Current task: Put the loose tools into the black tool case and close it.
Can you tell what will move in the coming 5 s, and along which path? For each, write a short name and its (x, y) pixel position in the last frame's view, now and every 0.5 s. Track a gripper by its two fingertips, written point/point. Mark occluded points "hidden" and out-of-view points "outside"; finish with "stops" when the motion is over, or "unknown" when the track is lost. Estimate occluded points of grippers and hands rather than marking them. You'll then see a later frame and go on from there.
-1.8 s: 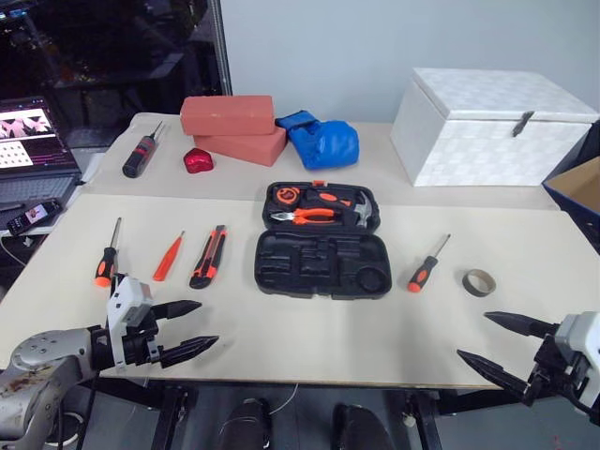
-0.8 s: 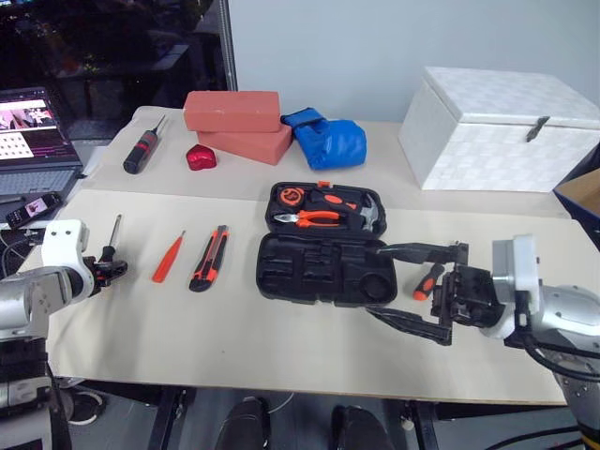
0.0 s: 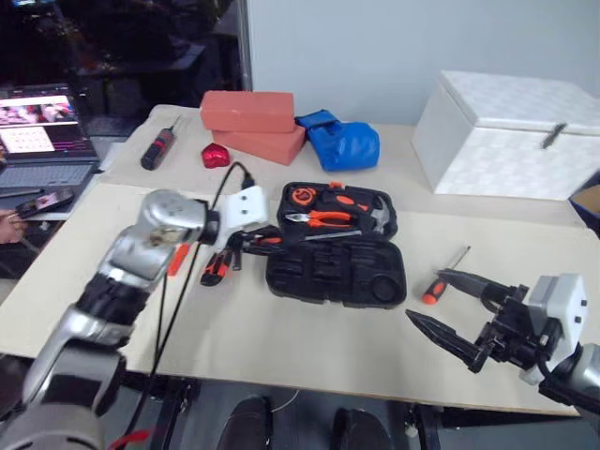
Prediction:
black and orange screwdriver: (298, 239) (306, 241) (314, 241) (312, 243) (304, 247) (304, 247) (303, 247) (302, 246) (300, 246) stops
black and orange screwdriver: (442, 278) (440, 277) (440, 276) (438, 277) (431, 275) (430, 275) (434, 274) (435, 269) (429, 247) (423, 226) (388, 228)
orange tester pen: (180, 254) (177, 255) (176, 256) (176, 257) (172, 261) (170, 261) (169, 261) (167, 261) stops
orange and black utility knife: (222, 256) (219, 257) (219, 257) (217, 259) (211, 262) (211, 262) (210, 262) (208, 262) stops
roll of black tape: (495, 295) (493, 294) (492, 293) (490, 293) (485, 291) hidden hidden (479, 289) (479, 287) (478, 286) hidden
black tool case: (336, 247) (332, 245) (331, 244) (329, 245) (325, 248) (324, 248) (324, 248) (322, 248) (321, 247) stops
left gripper: (282, 232)/(286, 249) (289, 235)/(291, 249) (301, 232)/(302, 242) (312, 230)/(313, 236) (310, 241)/(315, 258) (313, 248)/(322, 287) (313, 260)/(320, 305) (302, 261)/(312, 302) (286, 251)/(300, 291) (270, 241)/(288, 280) (255, 246)/(274, 285)
right gripper: (436, 272)/(405, 310) (450, 278)/(416, 314) (452, 276)/(415, 309) (445, 270)/(407, 300) (450, 264)/(413, 290) (445, 255)/(416, 274) (441, 266)/(427, 273) (451, 258)/(443, 262) (437, 237)/(429, 241) (424, 215)/(414, 221) (385, 218)/(378, 227)

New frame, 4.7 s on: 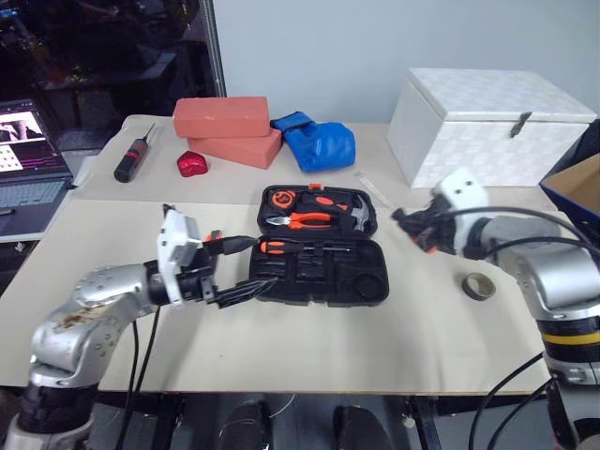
black and orange screwdriver: (405, 220) (376, 232) (347, 245) (331, 252) (332, 255) (332, 256) (329, 257) (335, 258) (338, 259) (340, 259) (345, 259)
orange tester pen: (163, 261) (161, 261) (159, 261) (161, 260) (165, 258) (163, 259) (161, 260) (165, 258) (176, 252) (232, 247) (300, 254)
left gripper: (259, 241)/(278, 279) (253, 249)/(271, 288) (246, 257)/(263, 297) (244, 260)/(260, 300) (244, 259)/(259, 299) (242, 257)/(259, 296) (221, 258)/(241, 287) (174, 265)/(198, 274) (167, 258)/(183, 261) (222, 245)/(228, 254) (285, 246)/(287, 259)
right gripper: (401, 210)/(393, 217) (375, 224)/(368, 233) (348, 238)/(344, 250) (335, 247)/(331, 259) (338, 245)/(336, 264) (345, 245)/(344, 265) (345, 251)/(340, 267) (341, 246)/(329, 284) (349, 250)/(333, 296) (377, 259)/(358, 305) (409, 259)/(385, 306)

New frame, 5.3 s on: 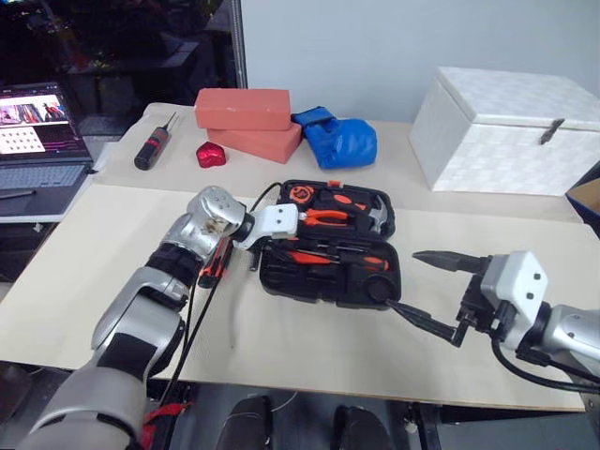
black and orange screwdriver: (313, 243) (312, 243) (310, 244) (306, 244) (301, 245) (302, 244) (304, 244) (307, 244) (314, 244) stops
black and orange screwdriver: (348, 260) (346, 259) (345, 259) (341, 259) (336, 259) (337, 259) (339, 259) (341, 259) (349, 260) stops
orange and black utility knife: (218, 257) (217, 257) (216, 258) (214, 259) (210, 262) (211, 260) (213, 259) (215, 257) (267, 225) (293, 259) (312, 280)
left gripper: (292, 250)/(292, 262) (304, 251)/(305, 260) (316, 252)/(317, 258) (310, 254)/(310, 259) (292, 257)/(292, 262) (267, 259)/(273, 264) (235, 262)/(249, 266) (202, 265)/(226, 268) (256, 226)/(263, 246) (281, 253)/(281, 273) (299, 268)/(295, 290)
right gripper: (412, 255)/(385, 300) (410, 254)/(383, 299) (408, 253)/(381, 298) (407, 255)/(381, 299) (406, 259)/(382, 303) (399, 256)/(377, 301) (393, 250)/(371, 297) (387, 245)/(365, 293) (421, 273)/(405, 325) (440, 275)/(422, 328) (451, 276)/(432, 328)

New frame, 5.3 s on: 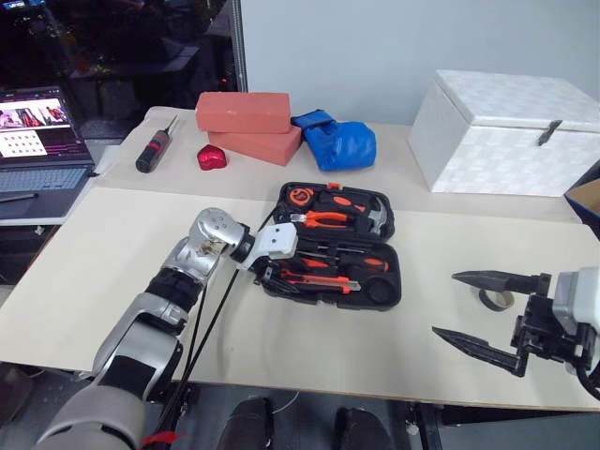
orange and black utility knife: (317, 281) (315, 284) (316, 285) (315, 286) (308, 286) stops
roll of black tape: (496, 296) (495, 295) (494, 296) (493, 295) (486, 290) (487, 291) (489, 293) (470, 284) (396, 264) (376, 288) (373, 293)
left gripper: (304, 266)/(299, 292) (315, 254)/(312, 268) (317, 282)/(316, 287) (335, 279)/(333, 284) (348, 271)/(345, 275) (347, 267)/(349, 282) (345, 261)/(353, 289) (335, 259)/(345, 297) (308, 263)/(316, 302) (304, 261)/(313, 298) (288, 242)/(303, 272)
right gripper: (452, 276)/(431, 327) (451, 277)/(430, 327) (455, 284)/(431, 328) (480, 279)/(446, 316) (495, 283)/(459, 320) (492, 280)/(465, 306) (486, 282)/(470, 301) (464, 278)/(461, 296) (392, 270)/(388, 279) (378, 289)/(373, 300) (375, 281)/(368, 298)

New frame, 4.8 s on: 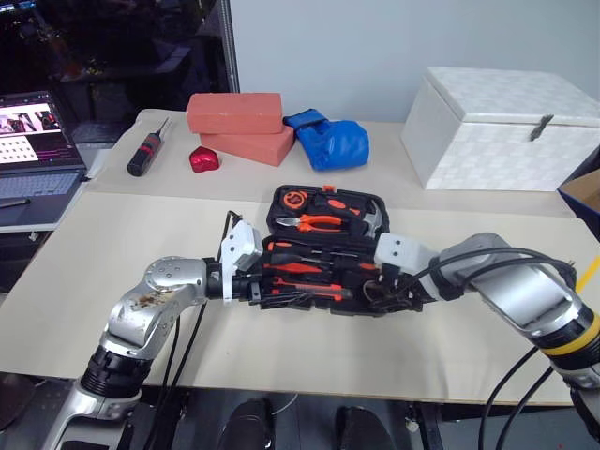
black and orange screwdriver: (306, 248) (304, 248) (305, 247) (300, 246) (295, 245) (288, 247) hidden hidden hidden hidden hidden
black and orange screwdriver: (339, 263) (338, 263) (340, 263) (335, 259) (330, 255) (322, 257) hidden hidden hidden hidden hidden
orange tester pen: (295, 266) (293, 266) (294, 265) (289, 265) (283, 265) (276, 267) hidden hidden hidden hidden hidden
orange and black utility knife: (307, 288) (306, 288) (307, 288) (302, 287) (298, 286) (291, 288) hidden hidden hidden hidden hidden
roll of black tape: (374, 292) (372, 294) (373, 295) (369, 289) (365, 283) (358, 284) hidden hidden hidden hidden hidden
black tool case: (324, 251) (323, 251) (324, 250) (318, 242) (312, 234) (306, 231) (311, 252) (316, 274) (320, 278) (309, 275) (298, 263)
left gripper: (302, 258)/(311, 295) (268, 217)/(291, 237) (276, 197)/(279, 201) (263, 197)/(267, 201) (250, 198)/(254, 202) (239, 197)/(243, 202) (221, 231)/(225, 242) (203, 264)/(208, 281) (266, 260)/(268, 266) (279, 273)/(280, 276) (278, 268)/(279, 280)
right gripper: (377, 292)/(370, 305) (371, 263)/(364, 287) (379, 220)/(374, 224) (375, 210)/(370, 214) (371, 200)/(366, 205) (369, 199)/(366, 203) (396, 241)/(392, 245) (422, 282)/(418, 287) (376, 333)/(373, 337) (353, 309)/(350, 315) (345, 288)/(342, 292)

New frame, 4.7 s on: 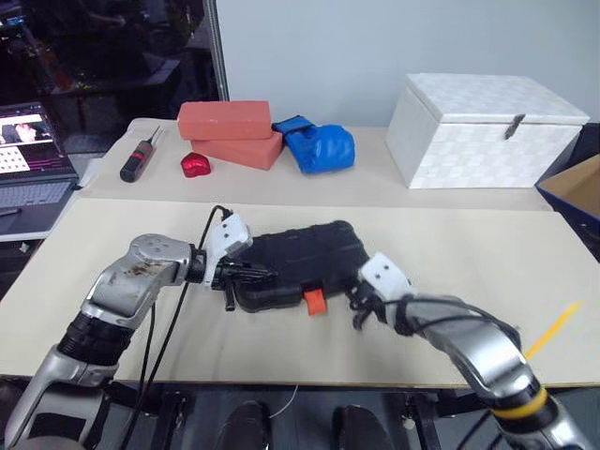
black tool case: (300, 267) (297, 260) (295, 254) (293, 252) (289, 252) (288, 252) (287, 252) (288, 252) (287, 252) (285, 251) (282, 249)
left gripper: (276, 272)/(277, 276) (279, 265)/(280, 282) (282, 259)/(284, 289) (282, 257)/(286, 290) (281, 256)/(285, 288) (281, 255)/(286, 287) (281, 254)/(287, 287) (282, 254)/(288, 287) (282, 253)/(287, 285) (282, 251)/(285, 282) (280, 249)/(284, 279)
right gripper: (350, 291)/(347, 295) (342, 285)/(339, 290) (334, 280)/(332, 284) (329, 279)/(326, 283) (323, 274)/(320, 278) (313, 262)/(310, 266) (310, 260)/(307, 264) (316, 272)/(313, 275) (322, 287)/(319, 290) (311, 278)/(308, 281) (312, 268)/(310, 271)

